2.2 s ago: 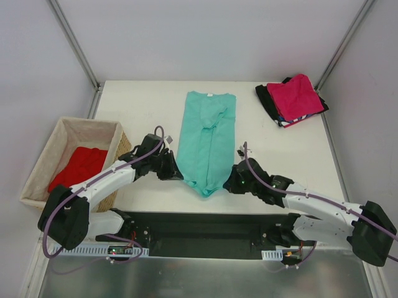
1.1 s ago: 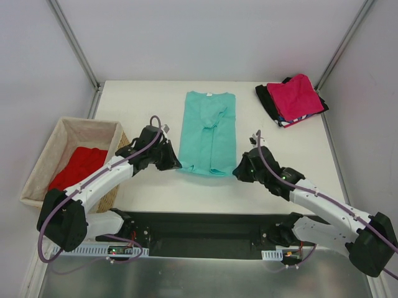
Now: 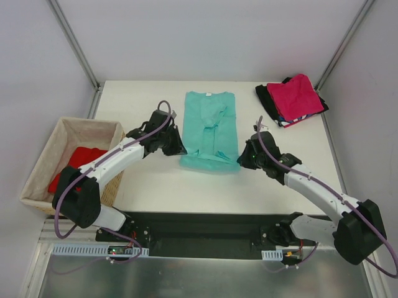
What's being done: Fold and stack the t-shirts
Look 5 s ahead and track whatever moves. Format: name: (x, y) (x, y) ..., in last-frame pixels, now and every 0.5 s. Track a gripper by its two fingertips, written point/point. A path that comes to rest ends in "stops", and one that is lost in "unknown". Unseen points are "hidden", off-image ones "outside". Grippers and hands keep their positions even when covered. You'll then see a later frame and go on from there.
teal t-shirt: (210, 132) (210, 131) (210, 129) (210, 127) (210, 125) stops
robot's left gripper: (186, 152)/(186, 152) (187, 145)/(188, 145) (186, 138)/(187, 138) (191, 129)/(191, 129) (189, 130)/(190, 130) (189, 128)/(189, 128) (192, 123)/(192, 123) (183, 118)/(197, 112) (188, 134)/(201, 128) (189, 140)/(202, 134) (189, 139)/(202, 134)
robot's right gripper: (239, 160)/(239, 160) (236, 149)/(236, 149) (237, 144)/(237, 144) (235, 135)/(235, 135) (234, 133)/(234, 133) (234, 130)/(234, 130) (227, 122)/(240, 127) (227, 116)/(241, 120) (220, 138)/(235, 141) (220, 137)/(234, 141) (217, 141)/(231, 144)

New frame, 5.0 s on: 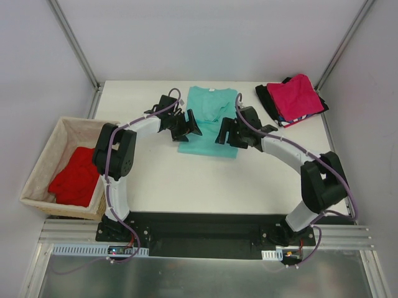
teal t-shirt: (210, 122) (210, 122) (210, 122) (210, 122) (210, 121) (210, 120) (210, 121) (210, 121) (214, 125) (209, 131) (201, 139)
robot's left gripper: (189, 139)/(202, 134) (189, 139)/(202, 134) (188, 139)/(200, 133) (187, 139)/(199, 133) (185, 139)/(197, 133) (186, 134)/(199, 128) (186, 141)/(198, 134) (186, 148)/(198, 141) (187, 151)/(199, 144) (185, 162)/(197, 156) (179, 174)/(191, 168)
robot's right gripper: (217, 141)/(231, 144) (219, 147)/(234, 150) (218, 151)/(233, 154) (214, 147)/(228, 150) (211, 145)/(225, 149) (212, 146)/(226, 149) (213, 146)/(227, 149) (213, 146)/(227, 150) (216, 152)/(230, 155) (212, 158)/(226, 160) (207, 167)/(222, 167)

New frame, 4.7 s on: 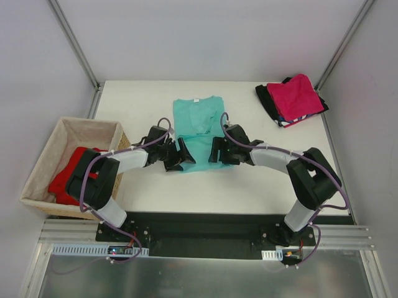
teal t-shirt: (201, 135) (200, 143) (201, 151) (202, 157) stops
robot's left gripper: (183, 169)/(194, 162) (177, 178)/(189, 172) (174, 185)/(186, 179) (172, 190)/(185, 183) (178, 161)/(192, 155) (179, 164)/(194, 159) stops
robot's right gripper: (209, 161)/(224, 162) (206, 175)/(221, 174) (206, 185)/(222, 184) (207, 193)/(224, 192) (209, 171)/(228, 169) (213, 168)/(231, 167) (224, 169)/(242, 169) (228, 164)/(239, 165) (234, 170)/(241, 171) (232, 168)/(237, 169) (233, 167)/(234, 167)

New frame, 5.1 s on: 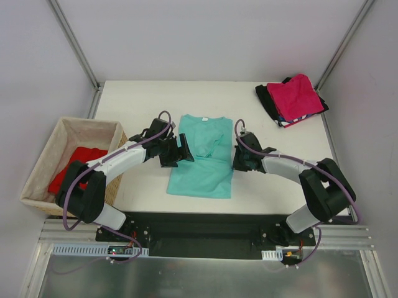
robot's left gripper: (178, 165)/(194, 160) (179, 164)/(194, 159) (179, 164)/(194, 158) (179, 163)/(194, 158) (179, 163)/(194, 158) (179, 163)/(194, 158) (178, 164)/(193, 159) (180, 165)/(195, 160) (188, 159)/(202, 153) (205, 160)/(218, 155) (221, 168)/(232, 162)
robot's right gripper: (233, 167)/(233, 167) (232, 162)/(232, 162) (230, 158)/(230, 158) (228, 160)/(230, 161) (227, 156)/(237, 157) (224, 151)/(234, 151) (218, 170)/(228, 170) (220, 176)/(230, 176) (225, 186)/(235, 186) (224, 187)/(234, 187) (230, 188)/(240, 189)

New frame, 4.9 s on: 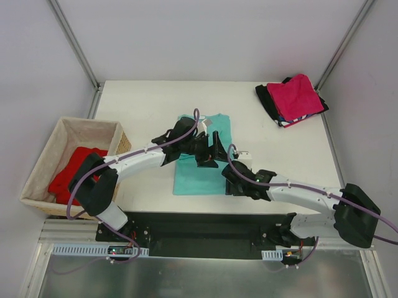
robot's left gripper: (219, 166)/(231, 160) (228, 175)/(238, 168) (229, 187)/(238, 179) (228, 189)/(238, 181) (228, 187)/(237, 179) (228, 171)/(237, 165) (209, 172)/(219, 166) (201, 169)/(211, 162) (199, 169)/(209, 162) (197, 169)/(207, 163) (193, 161)/(204, 156)
robot's right gripper: (227, 189)/(238, 188) (238, 191)/(248, 191) (241, 190)/(252, 190) (242, 190)/(253, 191) (242, 190)/(253, 191) (237, 185)/(248, 186) (229, 177)/(240, 177) (218, 177)/(229, 177) (214, 182)/(224, 182) (216, 183)/(226, 183) (219, 174)/(230, 173)

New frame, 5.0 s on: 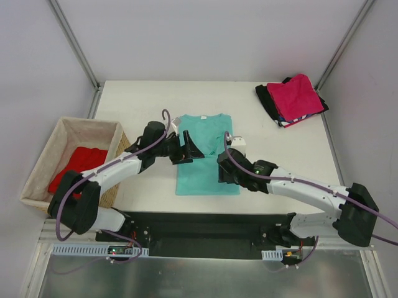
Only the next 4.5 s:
robot's left gripper: (193, 159)/(204, 155) (176, 177)/(189, 173) (168, 196)/(181, 191) (170, 193)/(183, 188) (179, 193)/(187, 189) (180, 194)/(184, 192) (180, 195)/(183, 193) (182, 194)/(183, 193) stops
robot's right gripper: (220, 174)/(231, 173) (233, 177)/(245, 177) (238, 192)/(249, 191) (235, 192)/(245, 192) (234, 191)/(245, 191) (235, 191)/(245, 191) (237, 187)/(247, 187) (238, 186)/(249, 186) (237, 188)/(247, 188) (238, 189)/(248, 190)

